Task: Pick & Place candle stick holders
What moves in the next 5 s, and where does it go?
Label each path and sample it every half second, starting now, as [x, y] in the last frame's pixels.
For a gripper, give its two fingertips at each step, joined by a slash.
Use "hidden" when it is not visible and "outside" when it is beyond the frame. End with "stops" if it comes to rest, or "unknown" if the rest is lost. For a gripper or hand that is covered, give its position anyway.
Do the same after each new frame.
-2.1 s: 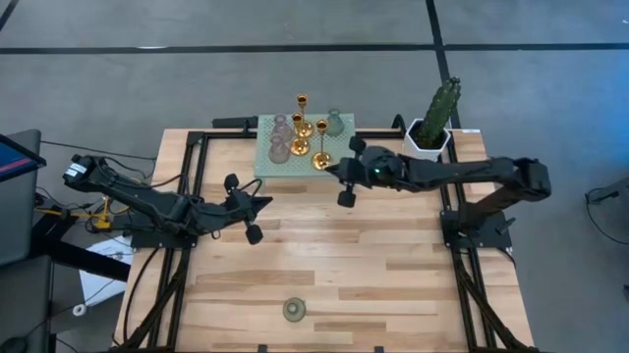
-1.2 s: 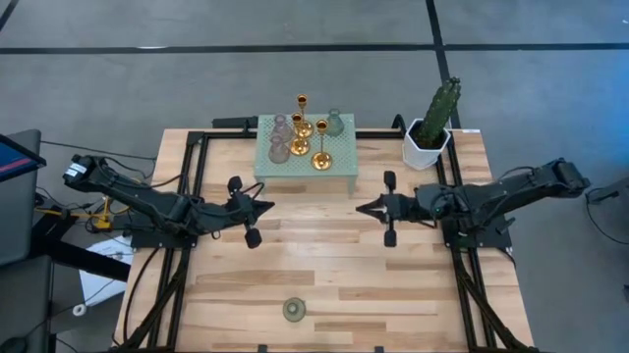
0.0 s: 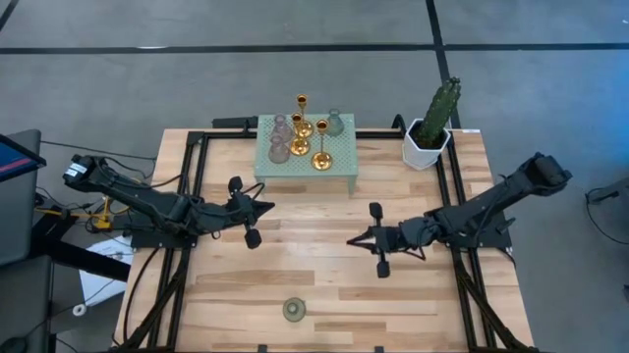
robot's left gripper: [274, 204]/[274, 204] [275, 206]/[275, 207] [275, 208]/[275, 208] [275, 206]/[275, 207] [271, 214]/[271, 214] [268, 243]/[268, 243] [271, 263]/[271, 263] [282, 284]/[282, 285] [280, 294]/[277, 300] [277, 314]/[276, 315] [294, 326]/[294, 326]
robot's right gripper: [346, 242]/[346, 242] [351, 252]/[351, 252] [351, 254]/[351, 254] [351, 251]/[351, 251] [352, 252]/[352, 252] [349, 244]/[349, 244] stops

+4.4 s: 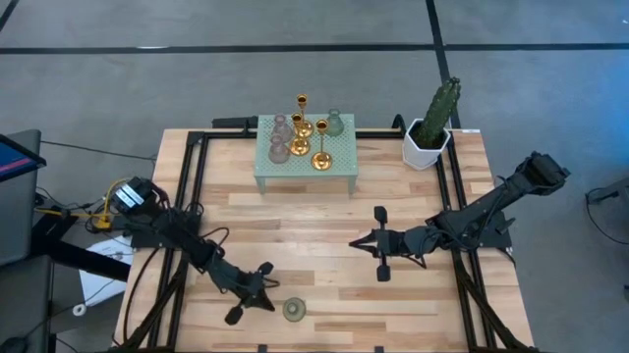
green glass vase: [294, 310] [298, 303] [303, 296] [317, 258] [320, 246] stops
robot's left gripper: [273, 310]/[273, 311] [290, 324]/[290, 324] [306, 311]/[306, 311] [321, 272]/[321, 272] [325, 268]/[325, 268] [293, 256]/[293, 256] stops
robot's right gripper: [349, 245]/[349, 245] [349, 245]/[349, 245] [351, 247]/[351, 247] [352, 247]/[352, 247] [355, 239]/[355, 239] [362, 238]/[362, 238] [343, 245]/[343, 245] [329, 249]/[329, 249] [328, 246]/[328, 244] [322, 254]/[322, 235] [311, 253]/[312, 234]

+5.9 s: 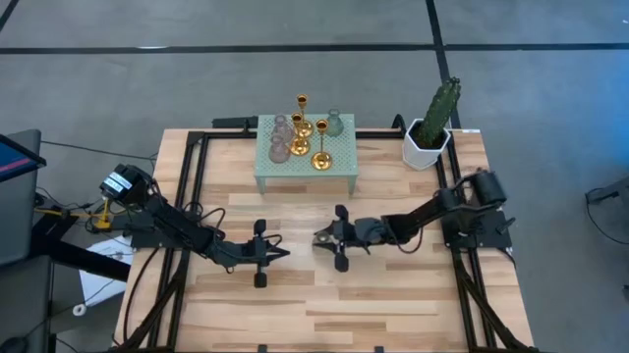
green glass vase: [322, 242] [338, 193] [343, 163] [340, 148] stops
robot's left gripper: [290, 254]/[290, 254] [290, 254]/[290, 254] [290, 254]/[290, 254] [290, 254]/[290, 254] [290, 254]/[290, 254] [290, 254]/[290, 254] [287, 254]/[287, 254] [264, 249]/[264, 249] [274, 233]/[274, 234] [272, 221]/[272, 221] [265, 216]/[265, 216]
robot's right gripper: [313, 242]/[313, 235] [329, 196]/[331, 188] [335, 152]/[339, 145] [329, 142]/[334, 137] [332, 140]/[337, 133] [334, 137]/[343, 125] [352, 160]/[358, 145] [367, 178]/[367, 176] [387, 185]/[387, 185] [407, 186]/[407, 186] [430, 188]/[430, 188]

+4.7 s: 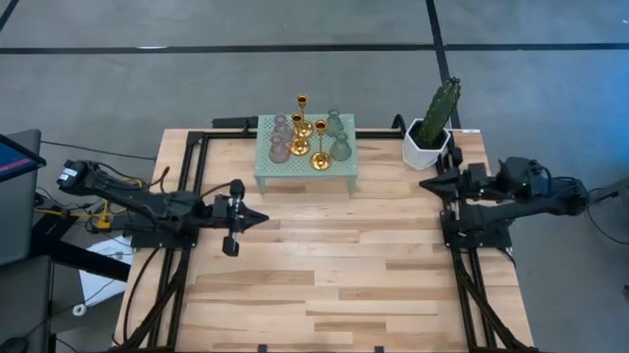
robot's left gripper: [269, 218]/[269, 218] [264, 216]/[264, 216] [261, 214]/[261, 215] [261, 214]/[261, 215] [249, 199]/[249, 199] [228, 200]/[228, 200] [239, 210]/[238, 210] [249, 221]/[249, 221] [251, 223]/[251, 223] stops
robot's right gripper: [419, 185]/[419, 185] [429, 191]/[429, 191] [406, 205]/[406, 205] [401, 221]/[401, 220] [400, 221]/[400, 221] stops

